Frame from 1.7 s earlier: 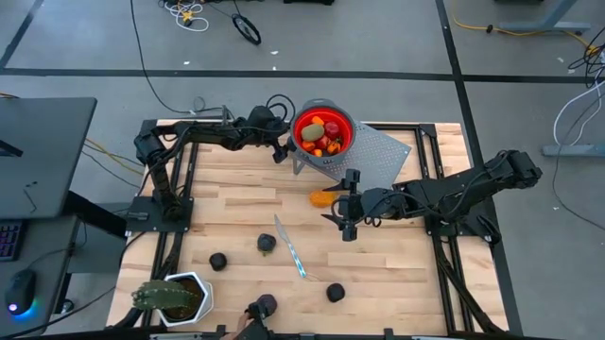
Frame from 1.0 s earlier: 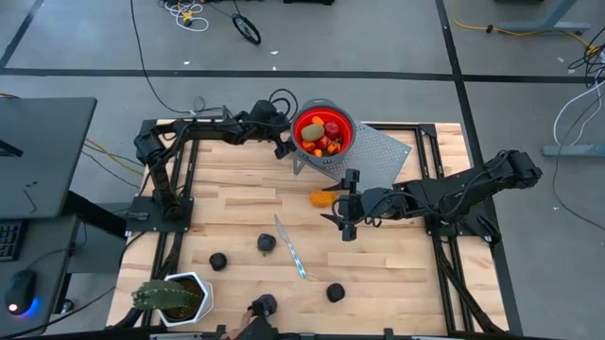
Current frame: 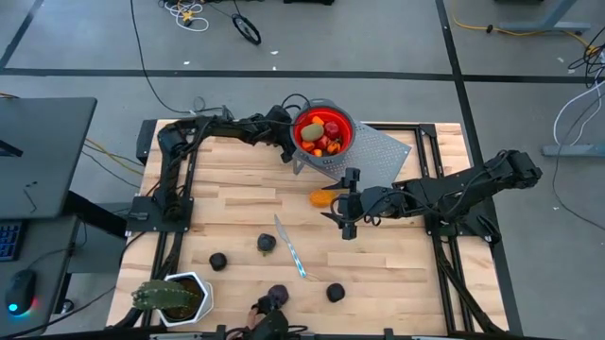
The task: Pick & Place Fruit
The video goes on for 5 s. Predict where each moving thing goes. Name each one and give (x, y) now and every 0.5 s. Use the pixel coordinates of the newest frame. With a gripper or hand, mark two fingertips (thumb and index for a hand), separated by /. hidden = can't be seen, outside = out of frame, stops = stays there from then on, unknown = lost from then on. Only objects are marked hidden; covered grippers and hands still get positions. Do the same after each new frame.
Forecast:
dark blue plum: hidden hidden hidden hidden (295, 105) (299, 114) (302, 123) (305, 130) stops
brown kiwi: (313, 132) (313, 132) (313, 132) (313, 132) (314, 133) (317, 139) (320, 144) (322, 148) stops
human hand: (262, 317)/(255, 309) (262, 319)/(255, 310) (248, 320)/(239, 311) (224, 325)/(214, 314) outside outside outside outside outside outside outside
robot's left gripper: (290, 134)/(297, 149) (291, 135)/(296, 148) (281, 126)/(288, 138) (264, 94)/(275, 106) (298, 101)/(305, 117) (309, 102)/(317, 119) (308, 103)/(318, 123) (286, 114)/(296, 132) (277, 182)/(283, 199) (275, 213)/(279, 232) (271, 223)/(277, 242)

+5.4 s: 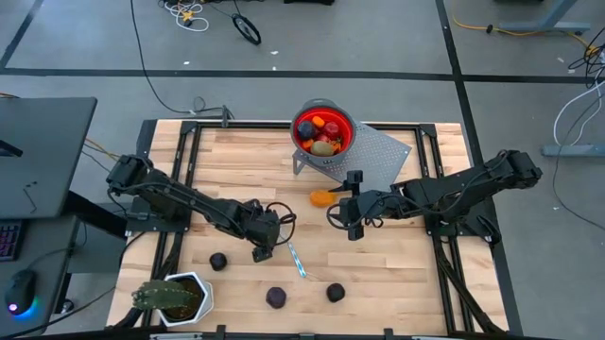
dark mangosteen with green cap: hidden hidden hidden hidden hidden (307, 188) (308, 188) (308, 187) (309, 185) (310, 183) (311, 176)
robot's left gripper: (265, 222)/(271, 245) (261, 224)/(265, 247) (258, 220)/(264, 243) (260, 225)/(263, 239) (282, 197)/(285, 214) (305, 178)/(307, 193) (308, 177)/(310, 192) (309, 177)/(310, 193) (308, 177)/(310, 192) (309, 177)/(311, 192) (310, 179)/(314, 198)
robot's right gripper: (329, 214)/(329, 192) (329, 214)/(328, 191) (329, 214)/(328, 191) (329, 214)/(328, 191) (326, 215)/(325, 192) (318, 204)/(322, 180) (311, 199)/(317, 175) (300, 198)/(309, 170) (302, 193)/(311, 169) (303, 189)/(311, 170) (306, 182)/(315, 163)

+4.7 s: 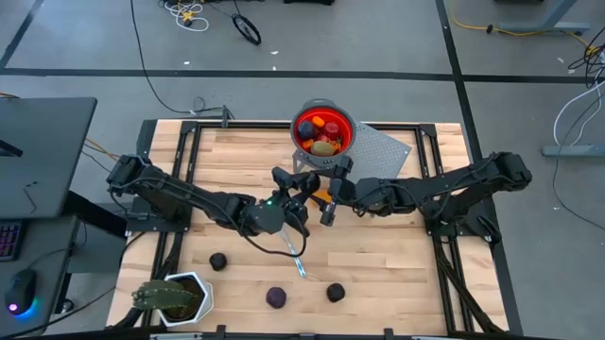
dark mangosteen with green cap: (310, 182) (314, 170) (327, 149) (335, 127) (338, 110) (330, 113) stops
robot's left gripper: (310, 177)/(312, 193) (308, 177)/(313, 198) (301, 182)/(312, 207) (303, 190)/(311, 215) (301, 188)/(309, 212) (300, 185)/(308, 210) (301, 191)/(307, 215) stops
robot's right gripper: (304, 188)/(311, 170) (308, 180)/(317, 162) (320, 154)/(333, 139) (328, 129)/(341, 113) (330, 116)/(341, 102) (323, 119)/(333, 106) (321, 124)/(334, 106) (321, 119)/(336, 100) (319, 127)/(331, 111) (323, 128)/(334, 111) (327, 199)/(329, 176)

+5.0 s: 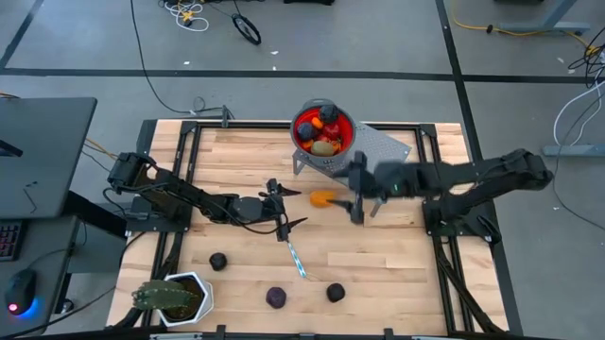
orange oblong fruit: (322, 198) (322, 198) (322, 198) (322, 198) (322, 198) (322, 198) (323, 204) (324, 212) (325, 215) stops
robot's left gripper: (301, 193)/(307, 218) (305, 191)/(310, 214) (320, 191)/(324, 214) (319, 190)/(324, 211) (318, 188)/(324, 207) (318, 191)/(322, 205) (317, 201)/(319, 215) (322, 209)/(323, 224) stops
robot's right gripper: (327, 199)/(329, 176) (332, 223)/(337, 200) (330, 224)/(336, 200) (332, 232)/(337, 208) (332, 232)/(337, 208) (332, 232)/(337, 208) (334, 231)/(338, 207) (332, 232)/(336, 209) (328, 229)/(331, 206) stops

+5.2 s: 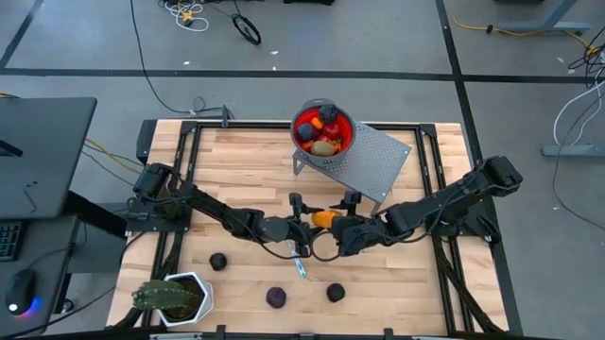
orange oblong fruit: (327, 219) (327, 217) (326, 215) (329, 202) (335, 175) (341, 147) (339, 124) (337, 127) (337, 133) stops
robot's left gripper: (324, 212)/(325, 228) (324, 211)/(325, 228) (324, 211)/(327, 233) (314, 203)/(321, 228) (313, 198)/(319, 223) (318, 203)/(321, 228) stops
robot's right gripper: (327, 227)/(330, 207) (327, 225)/(329, 209) (327, 224)/(330, 208) (326, 219)/(330, 203) (337, 193)/(346, 180) (337, 156)/(348, 141) (336, 125)/(347, 111) (332, 132)/(343, 114) (328, 133)/(340, 113) (328, 175)/(334, 153) (340, 239)/(337, 215)

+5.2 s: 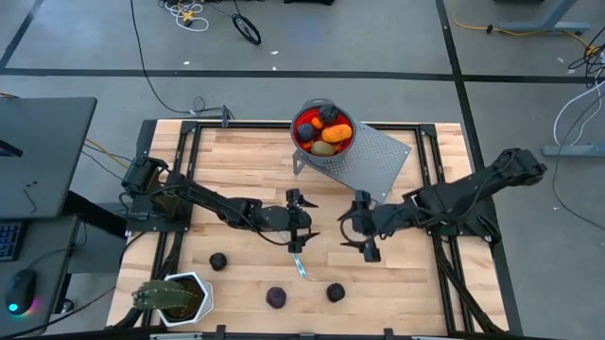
dark brown round fruit: (336, 293) (336, 293) (336, 293) (336, 293) (336, 293) (335, 292) (334, 290) (330, 255) (324, 196) (317, 137) (314, 108)
robot's left gripper: (318, 207)/(319, 232) (315, 211)/(315, 236) (310, 216)/(316, 241) (304, 230)/(311, 255) (301, 234)/(309, 259) (301, 233)/(309, 259) (301, 233)/(309, 259) (300, 238)/(307, 264) (301, 227)/(310, 252) (303, 216)/(313, 240) (305, 205)/(316, 229)
robot's right gripper: (341, 245)/(338, 221) (340, 274)/(335, 250) (339, 307)/(332, 283) (334, 307)/(329, 283) (334, 307)/(329, 284) (335, 300)/(332, 278) (335, 298)/(333, 280) (327, 283)/(327, 264) (332, 194)/(339, 176) (313, 129)/(322, 112) (308, 110)/(318, 97)

